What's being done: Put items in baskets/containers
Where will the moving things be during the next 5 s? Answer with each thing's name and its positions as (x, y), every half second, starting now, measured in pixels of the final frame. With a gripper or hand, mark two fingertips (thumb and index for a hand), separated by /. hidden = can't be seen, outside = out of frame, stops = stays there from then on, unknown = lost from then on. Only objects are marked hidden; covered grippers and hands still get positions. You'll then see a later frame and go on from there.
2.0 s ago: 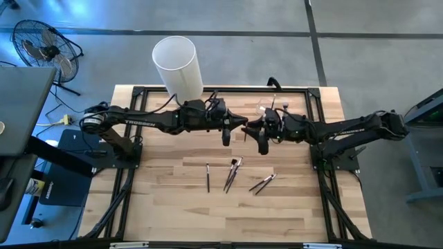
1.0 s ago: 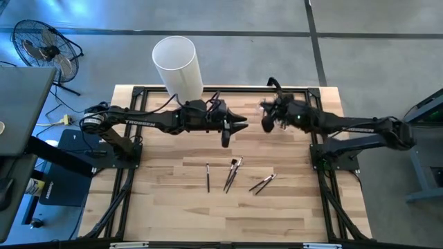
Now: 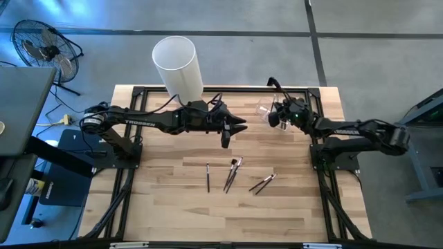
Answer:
black and silver makeup brush: (208, 178) (208, 178) (208, 178) (208, 178) (208, 178) (209, 176) (212, 173) (214, 170) (220, 165) hidden (262, 126)
robot's left gripper: (246, 122)/(247, 127) (245, 120)/(247, 125) (223, 124)/(227, 127) (207, 147)/(213, 147) (205, 159)/(211, 159) (207, 163)/(213, 163) (207, 165)/(212, 165) (208, 163)/(208, 163) (220, 149)/(220, 149) (240, 120)/(240, 120) (265, 117)/(265, 117)
robot's right gripper: (274, 103)/(274, 103) (268, 102)/(273, 98) (264, 119)/(266, 115) (264, 138)/(265, 137) (264, 143)/(264, 143) (264, 144)/(264, 143) (264, 144)/(264, 143) (264, 144)/(264, 143) (264, 143)/(265, 141) (258, 147)/(258, 141) (257, 138)/(256, 131)

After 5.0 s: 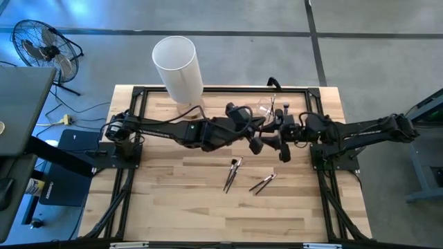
black and silver makeup brush: (262, 126) (266, 121) (255, 120) (266, 108) (264, 100) (264, 100) (269, 99) (271, 98) stops
robot's left gripper: (265, 117)/(265, 117) (270, 121)/(270, 122) (261, 115)/(264, 121) (237, 117)/(240, 122) (212, 106)/(213, 110) (205, 98)/(206, 102) (209, 108)/(210, 112) (223, 129)/(226, 133) (234, 149)/(239, 151) (236, 156)/(240, 159) (238, 155)/(243, 158)
robot's right gripper: (257, 138)/(256, 131) (257, 135)/(257, 134) (258, 122)/(258, 121) (260, 108)/(260, 107) (259, 96)/(260, 96) (259, 98)/(263, 96) (262, 92)/(267, 89) (260, 125)/(261, 120) (273, 146)/(273, 143) (287, 148)/(287, 148) (287, 150)/(288, 150)

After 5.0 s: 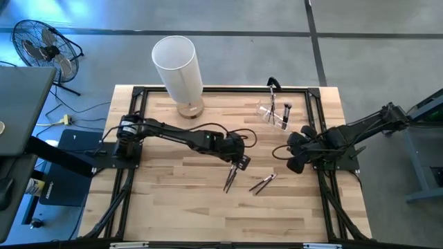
makeup brush with wide black bristles: (230, 174) (228, 173) (226, 172) (229, 163) (234, 148) (258, 139) (264, 138) (265, 136) (269, 128) (275, 119) (285, 110)
robot's left gripper: (238, 155)/(243, 158) (231, 159)/(236, 161) (230, 162)/(234, 164) (233, 161)/(233, 161) (235, 141)/(235, 141) (262, 136)/(262, 136) (267, 132)/(267, 132) (268, 132)/(268, 132) (266, 130)/(267, 134) (251, 103)/(252, 108) (226, 93)/(227, 97)
robot's right gripper: (287, 150)/(288, 150) (287, 150)/(287, 150) (285, 150)/(285, 150) (284, 148)/(284, 148) (282, 143)/(284, 139) (263, 151)/(265, 146) (263, 143)/(264, 135) (260, 137)/(260, 135) (260, 133)/(261, 132) (273, 113)/(273, 113) (285, 103)/(285, 103)

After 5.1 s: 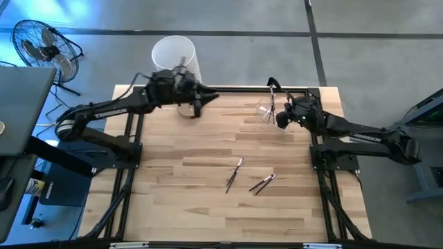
black and silver makeup brush: (273, 100) (273, 100) (273, 100) (273, 100) (273, 100) (273, 100) (273, 100) (273, 100) (272, 102) (273, 93) (280, 78)
hand on the right: outside outside outside outside outside (284, 242)/(293, 234) (280, 238)/(290, 232) (280, 238)/(288, 233) (284, 241)/(291, 236) (290, 243)/(296, 238) (294, 245)/(299, 238)
robot's left gripper: (219, 91)/(220, 95) (207, 90)/(208, 94) (208, 102)/(207, 106) (218, 112)/(218, 116) (220, 131)/(222, 135) (217, 136)/(219, 140) (212, 135)/(215, 139) (211, 136)/(214, 140) (211, 136)/(214, 140) (212, 136)/(215, 140) (215, 137)/(217, 140)
robot's right gripper: (284, 104)/(285, 104) (281, 109)/(286, 108) (279, 104)/(284, 102) (278, 80)/(283, 77) (272, 58)/(278, 54) (272, 80)/(280, 78) (270, 94)/(277, 93) (271, 97)/(278, 97) (273, 101)/(275, 100) (274, 93)/(275, 93) (278, 66)/(279, 66)

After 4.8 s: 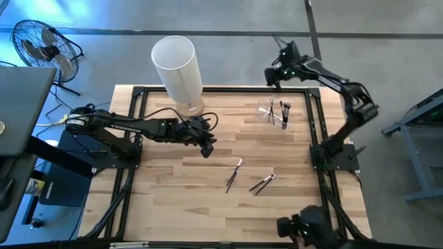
black and silver makeup brush: (278, 78) (282, 79) (279, 99) (274, 108) stops
robot's left gripper: (214, 136)/(217, 140) (215, 137)/(218, 141) (216, 137)/(219, 141) (217, 138)/(219, 142) (216, 138)/(219, 142) (221, 136)/(223, 140) (229, 135)/(232, 139) (235, 151)/(239, 155) (241, 156)/(245, 160) stops
robot's right gripper: (276, 75)/(277, 75) (277, 77)/(278, 77) (276, 97)/(277, 96) (272, 105)/(273, 104) (270, 105)/(273, 103) (265, 104)/(266, 102) (278, 136)/(278, 136) (288, 158)/(288, 158) (290, 163)/(290, 163) stops

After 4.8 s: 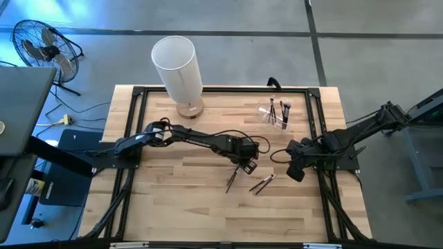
long makeup brush with silver ferrule: (235, 172) (235, 172) (234, 171) (232, 167) (226, 155) (222, 144) (224, 139) (228, 136) (229, 130) (235, 123) (248, 99)
robot's left gripper: (240, 156)/(244, 159) (240, 153)/(244, 156) (241, 153)/(242, 154) (243, 156)/(243, 156) (244, 141)/(244, 141) (226, 127)/(226, 127) (223, 124)/(223, 124) (232, 124)/(232, 124) (232, 121)/(232, 121) (232, 117)/(233, 122) (215, 119)/(216, 125)
robot's right gripper: (290, 165)/(290, 165) (290, 165)/(290, 165) (290, 165)/(290, 165) (288, 163)/(288, 162) (285, 157)/(285, 157) (265, 149)/(265, 147) (236, 133)/(236, 127) (225, 134)/(226, 127) (226, 127)/(226, 126) (230, 122)/(230, 121) (244, 91)/(244, 91)

